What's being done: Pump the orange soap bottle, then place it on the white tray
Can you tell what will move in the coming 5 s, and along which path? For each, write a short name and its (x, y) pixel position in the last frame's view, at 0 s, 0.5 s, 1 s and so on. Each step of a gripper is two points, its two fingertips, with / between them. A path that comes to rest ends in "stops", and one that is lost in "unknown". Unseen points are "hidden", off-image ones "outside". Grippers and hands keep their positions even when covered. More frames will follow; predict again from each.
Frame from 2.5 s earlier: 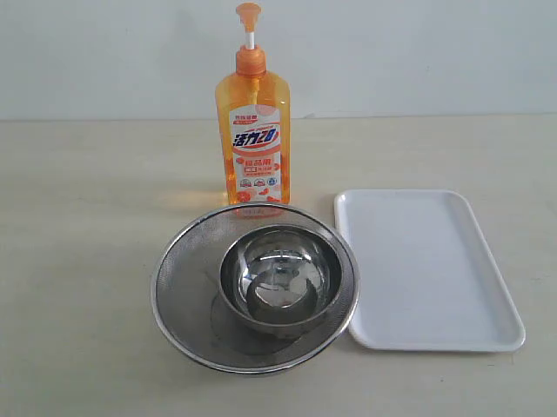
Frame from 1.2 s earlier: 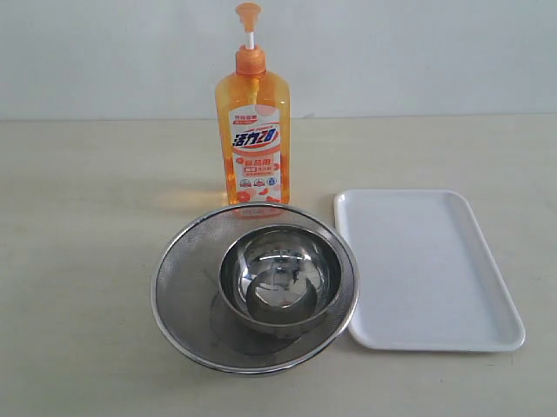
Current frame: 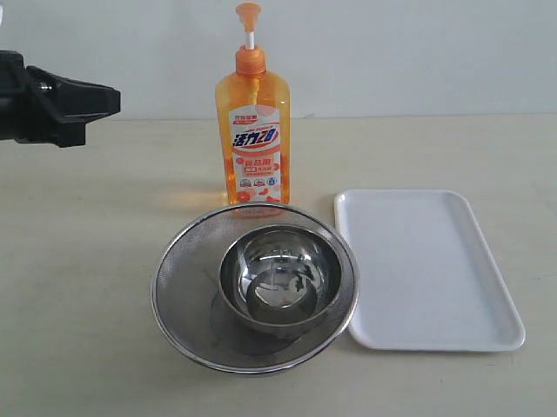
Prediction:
robot's left gripper: (119, 95)/(122, 96) (115, 176)/(118, 178) (83, 110)/(87, 112) (143, 111)/(145, 113) (154, 109)/(156, 111) (169, 77)/(184, 101) (172, 69)/(198, 108) (176, 80)/(206, 113) (211, 85)/(240, 123) (229, 83)/(262, 121) (241, 92)/(271, 127)

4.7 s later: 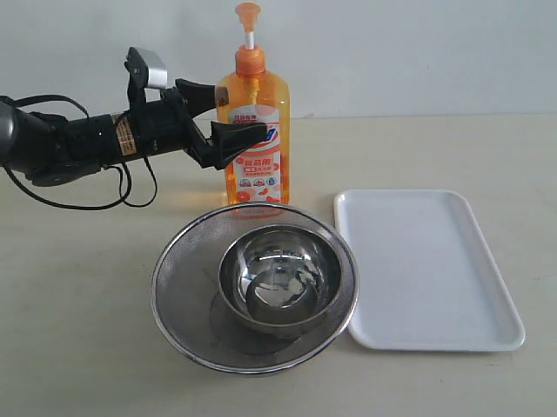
orange soap pump bottle: (253, 135) (259, 136) (260, 132) (244, 128) (209, 130) (161, 139) (111, 151) (55, 199) (35, 212) (43, 214) (64, 221)
robot's left gripper: (235, 94)/(267, 129) (249, 98)/(278, 135) (266, 100)/(296, 131) (239, 87)/(274, 112) (199, 96)/(234, 113) (147, 103)/(187, 121) (91, 117)/(139, 131) (17, 172)/(76, 186) outside/(45, 176) outside/(43, 163) (38, 187)/(91, 195)

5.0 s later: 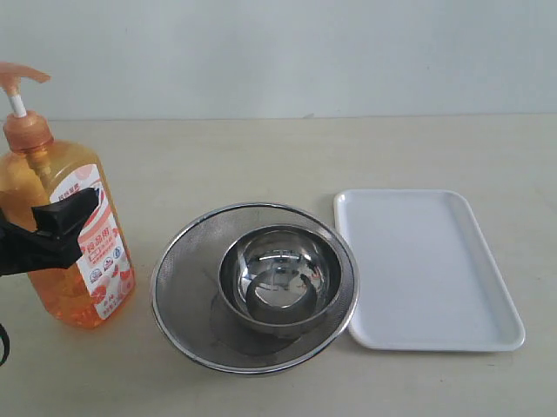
orange soap pump bottle: (64, 221) (64, 220) (65, 216) (78, 214) (93, 217) (86, 216) stops
robot's left gripper: (38, 187)/(91, 195) (41, 186)/(94, 194) (45, 182)/(97, 190) (52, 181)/(104, 187) (67, 183)/(120, 193) stops
robot's right gripper: outside outside outside outside outside outside outside outside outside outside (338, 175)/(340, 175)

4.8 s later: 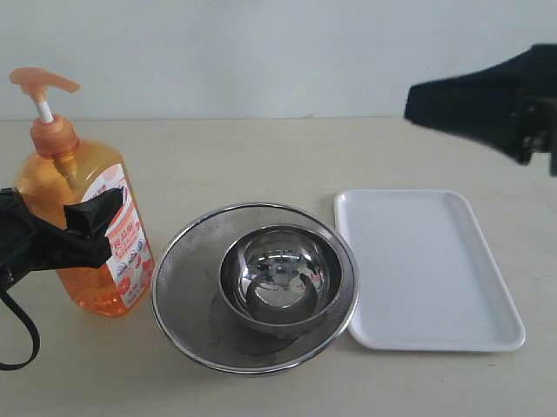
small steel bowl: (280, 280) (280, 280) (280, 280) (279, 280) (274, 282) (270, 282) (268, 283) (266, 283) (246, 290) (236, 294) (235, 293)
robot's right gripper: (404, 101)/(406, 102) (264, 216)/(266, 216) (236, 269)/(239, 269) (226, 290)/(229, 290) (214, 284)/(217, 284) (207, 280)/(210, 279) (207, 276)/(210, 275) (222, 264)/(222, 264) (207, 291)/(207, 291) (191, 269)/(191, 268) (184, 268)/(184, 268)

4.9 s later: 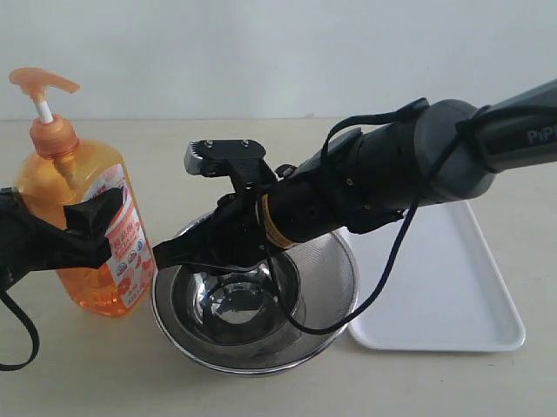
orange soap pump bottle: (86, 216) (86, 216) (86, 216) (86, 216) (83, 218) (89, 221) (99, 222) (103, 221) (104, 220) (102, 219) (99, 218)
small steel bowl: (236, 294) (231, 291) (226, 280) stops
robot's left gripper: (65, 183)/(119, 194) (65, 183)/(119, 194) (65, 183)/(119, 194) (65, 183)/(119, 194) (62, 184)/(117, 199) (77, 184)/(130, 214) (88, 187)/(137, 230) (91, 187)/(138, 233) (92, 184)/(139, 229) (95, 182)/(141, 227) (91, 181)/(138, 224)
robot's right gripper: (187, 266)/(187, 266) (197, 266)/(197, 266) (197, 254)/(197, 253) (195, 243)/(195, 243) (178, 198)/(178, 198) (194, 130)/(194, 130) (189, 107)/(189, 107) (171, 129)/(171, 129) (132, 137)/(132, 137) (127, 136)/(127, 136) (124, 155)/(124, 155)

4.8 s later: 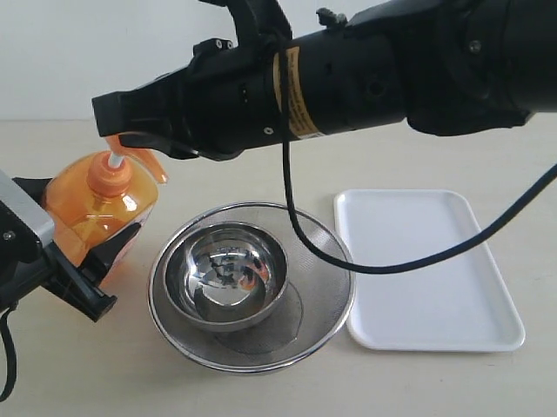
orange soap pump bottle: (99, 218) (99, 217) (99, 217) (108, 218) (109, 217) (102, 216) (105, 217) (113, 217) (115, 217) (114, 216) (104, 212)
robot's left gripper: (92, 182)/(139, 227) (92, 180)/(138, 223) (91, 181)/(138, 224) (107, 182)/(152, 227) (104, 180)/(150, 224) (97, 180)/(143, 223) (96, 180)/(142, 223) (110, 181)/(155, 226) (108, 181)/(154, 225) (107, 181)/(153, 224) (94, 176)/(144, 210)
robot's right gripper: (125, 143)/(125, 143) (124, 159)/(124, 159) (126, 169)/(126, 169) (136, 108)/(136, 108) (136, 143)/(136, 143) (132, 155)/(132, 155) (128, 158)/(128, 158) (127, 212)/(127, 212) (98, 195)/(98, 195) (48, 74)/(48, 74) (311, 185)/(311, 185)

